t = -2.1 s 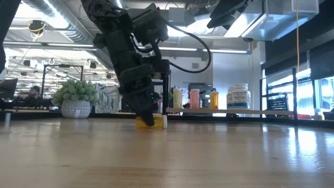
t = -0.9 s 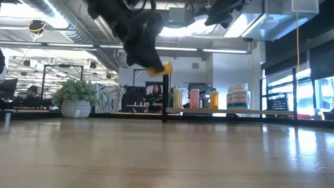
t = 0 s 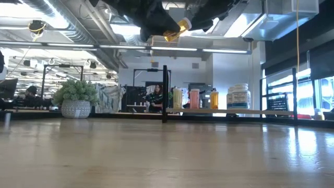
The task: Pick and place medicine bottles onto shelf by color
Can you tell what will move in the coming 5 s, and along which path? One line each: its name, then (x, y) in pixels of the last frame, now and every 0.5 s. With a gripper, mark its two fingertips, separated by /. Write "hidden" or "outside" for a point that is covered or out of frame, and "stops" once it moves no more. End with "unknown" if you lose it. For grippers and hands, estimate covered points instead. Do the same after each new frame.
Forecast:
amber pill bottle with white cap: (177, 30) (178, 28) (178, 29) (178, 29) (178, 29) (194, 45) (210, 62) (222, 77) (219, 91) (216, 99) (216, 99)
robot's left gripper: (179, 33)/(180, 30) (180, 30)/(181, 28) (180, 31)/(181, 28) (180, 31)/(181, 28) (180, 32)/(182, 26) (179, 31)/(181, 24) (167, 26)/(169, 19) (165, 27)/(167, 21) (165, 27)/(167, 21) (165, 27)/(167, 21) (163, 30)/(166, 25)
robot's right gripper: (194, 22)/(189, 29) (190, 24)/(186, 32) (186, 22)/(181, 30) (185, 23)/(182, 28) (185, 23)/(182, 28) (189, 27)/(187, 33) (213, 44)/(213, 48) (221, 73)/(225, 75) (218, 91)/(221, 92) (216, 95)/(220, 96) (216, 95)/(220, 96)

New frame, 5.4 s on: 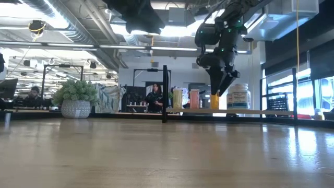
robot's left gripper: (162, 32)/(165, 27) (160, 34)/(163, 29) (136, 20)/(137, 18) (104, 9)/(104, 9) (81, 12)/(81, 12) (74, 20)/(74, 20) (85, 32)/(85, 32) (91, 52)/(91, 52) stops
robot's right gripper: (213, 94)/(218, 96) (216, 80)/(221, 83) (223, 43)/(224, 44) outside outside outside (274, 10)/(274, 10) (268, 22)/(267, 22) (266, 32)/(266, 32) (266, 37)/(265, 37) (266, 37)/(265, 37)

